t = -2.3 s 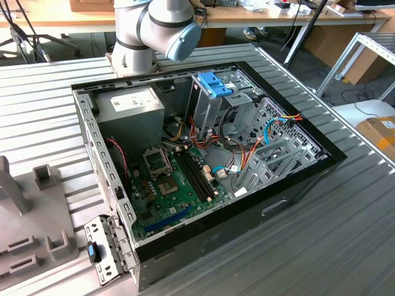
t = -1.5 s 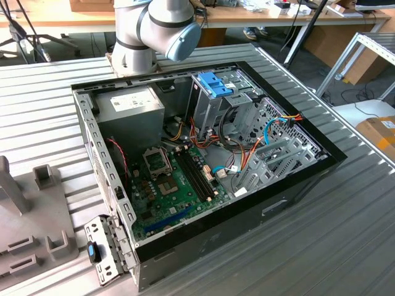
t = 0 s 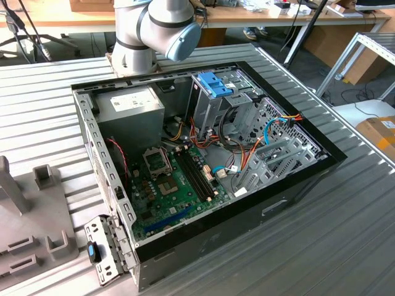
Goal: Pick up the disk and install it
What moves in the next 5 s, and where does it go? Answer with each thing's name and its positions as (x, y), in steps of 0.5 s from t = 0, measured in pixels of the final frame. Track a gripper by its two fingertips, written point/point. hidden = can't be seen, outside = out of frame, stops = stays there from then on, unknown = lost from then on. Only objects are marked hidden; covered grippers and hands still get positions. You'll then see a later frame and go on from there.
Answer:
hard disk in blue caddy: hidden hidden hidden hidden hidden hidden (1, 49) (13, 46) (36, 44) (61, 42) (83, 41)
gripper: outside outside outside outside outside outside outside outside outside outside/(26, 8) outside/(60, 7)

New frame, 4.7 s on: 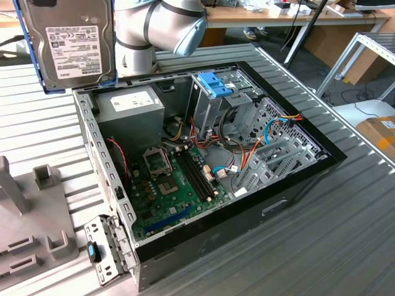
hard disk in blue caddy: (71, 41) (91, 40) (114, 39) (139, 37) (152, 36) (165, 35) (177, 33) (187, 34) (190, 36) (197, 42) (205, 49)
gripper: outside/(42, 8) outside/(69, 7) outside/(101, 6) outside/(124, 5) outside/(144, 5) outside/(168, 4) outside/(181, 4) outside/(182, 4) (178, 1)/(187, 8) (185, 7)/(195, 16) (192, 13)/(202, 22)

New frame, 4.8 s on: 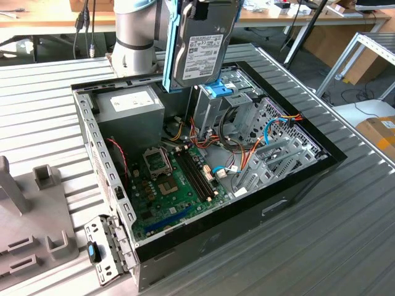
hard disk in blue caddy: (201, 46) (210, 54) (220, 63) (228, 71) (237, 78) (251, 81) (256, 82) (261, 85) (266, 87) (274, 87) (285, 89)
gripper: (189, 11)/(199, 19) (196, 18)/(207, 27) (207, 28)/(218, 38) (215, 35)/(227, 46) (224, 44)/(237, 55) (242, 47)/(255, 58) (247, 47)/(261, 58) (253, 50)/(267, 62) (259, 53)/(273, 65) (270, 53)/(284, 64) (285, 57)/(299, 68)

